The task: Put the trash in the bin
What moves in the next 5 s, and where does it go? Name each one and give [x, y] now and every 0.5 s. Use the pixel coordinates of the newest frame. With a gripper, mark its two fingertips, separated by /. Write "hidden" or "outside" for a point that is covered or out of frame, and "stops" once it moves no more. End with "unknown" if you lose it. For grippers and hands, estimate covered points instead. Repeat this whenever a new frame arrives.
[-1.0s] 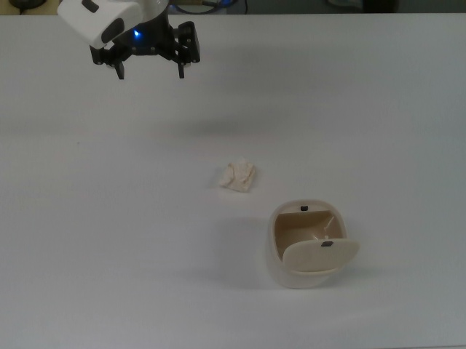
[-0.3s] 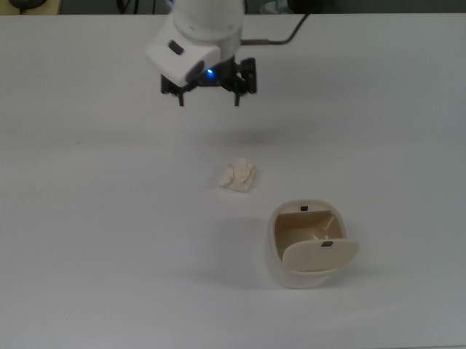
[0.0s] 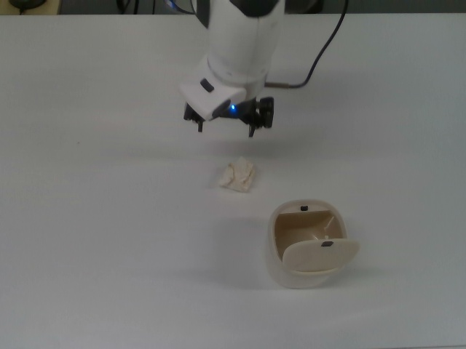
crumpled white tissue: [238, 176] [238, 177] [240, 179] [242, 180] [238, 181] [238, 181] [250, 176] [280, 172] [304, 188] [301, 211] [299, 239]
gripper: [202, 126]/[248, 130] [199, 154]/[240, 163] [204, 159]/[245, 169] [211, 168]/[250, 178] [215, 172]/[243, 179] [226, 180]/[234, 182] [237, 174]/[245, 176] [272, 170]/[281, 172] [297, 190]/[306, 193] [288, 207]/[306, 214] [275, 198]/[319, 217]

